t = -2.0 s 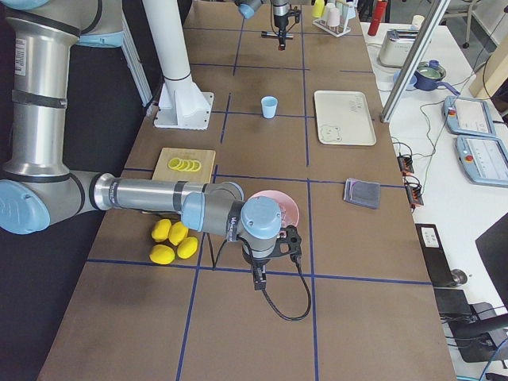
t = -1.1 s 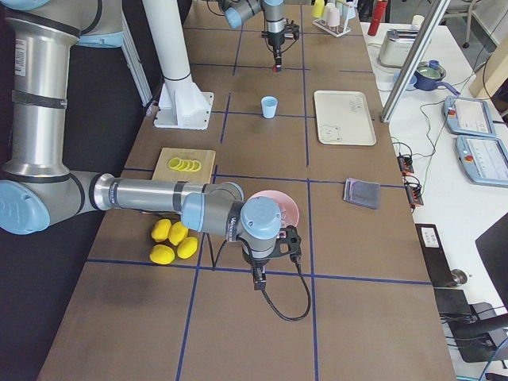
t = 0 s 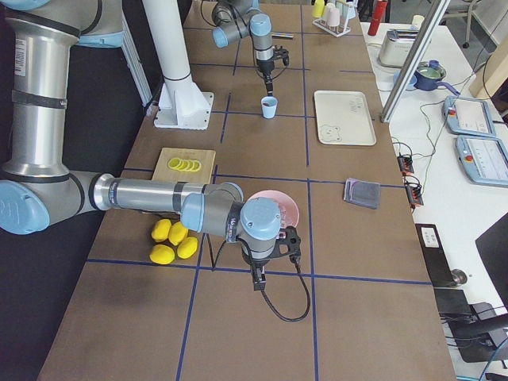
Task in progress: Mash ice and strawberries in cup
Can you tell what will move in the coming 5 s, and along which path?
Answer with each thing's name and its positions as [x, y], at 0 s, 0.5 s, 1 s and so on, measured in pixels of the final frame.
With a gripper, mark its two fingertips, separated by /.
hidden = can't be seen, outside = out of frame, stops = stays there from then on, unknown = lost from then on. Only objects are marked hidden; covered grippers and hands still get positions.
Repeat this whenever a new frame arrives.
robot's left gripper: [268, 90]/[270, 96] [267, 84]/[269, 95] [278, 58]/[275, 68] [294, 20]/[289, 28] [292, 3]/[287, 9] [289, 5]/[286, 11] [288, 23]/[286, 29] [286, 32]/[284, 39] [287, 34]/[284, 41] [287, 38]/[286, 41] [296, 36]/[294, 38]

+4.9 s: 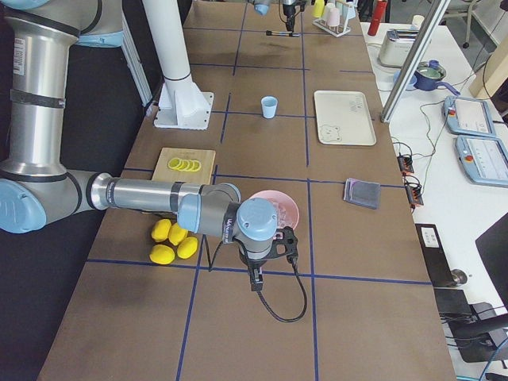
metal muddler with black tip: [283, 33] [287, 36] [291, 40] [288, 43] [272, 54] [269, 62] [270, 71] [269, 78] [267, 84] stops
robot's left gripper: [292, 37]/[291, 39] [311, 33]/[308, 35] [309, 37]/[305, 37] [295, 38]/[289, 38] [278, 44]/[271, 45] [269, 55]/[263, 56] [271, 65]/[265, 66] [272, 68]/[266, 70] [269, 74]/[263, 75] [268, 80]/[262, 82] [270, 76]/[264, 78]

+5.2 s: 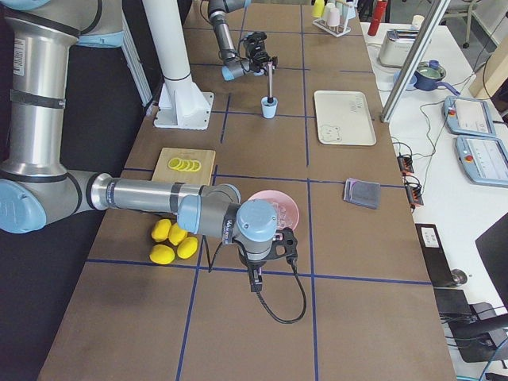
metal muddler with black tip: [270, 84] [272, 82] [275, 79] [278, 77] [284, 70] [291, 49] [297, 25] [298, 9] [287, 9] [279, 11] [278, 18]
robot's left gripper: [273, 73]/[267, 74] [283, 67]/[277, 68] [285, 72]/[279, 74] [287, 77]/[282, 79] [293, 73]/[289, 76] [300, 58]/[296, 62] [309, 32]/[305, 36] [309, 14]/[305, 17] [298, 10]/[296, 13] [288, 14]/[287, 18] [288, 22]/[288, 25]

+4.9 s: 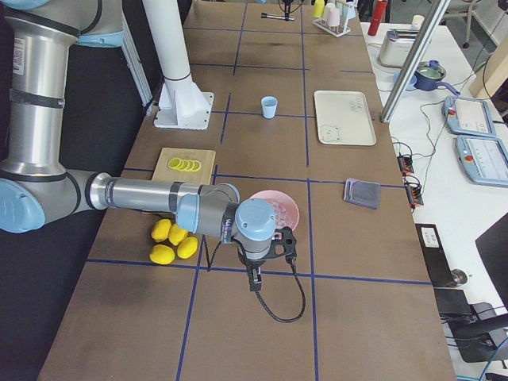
metal muddler with black tip: [278, 17] [277, 24] [277, 28] [276, 31] stops
robot's left gripper: [287, 20]/[287, 23] [287, 26]/[287, 29] [285, 33]/[285, 36] [285, 32]/[284, 39] [287, 25]/[284, 31] [290, 1]/[286, 7] outside stops

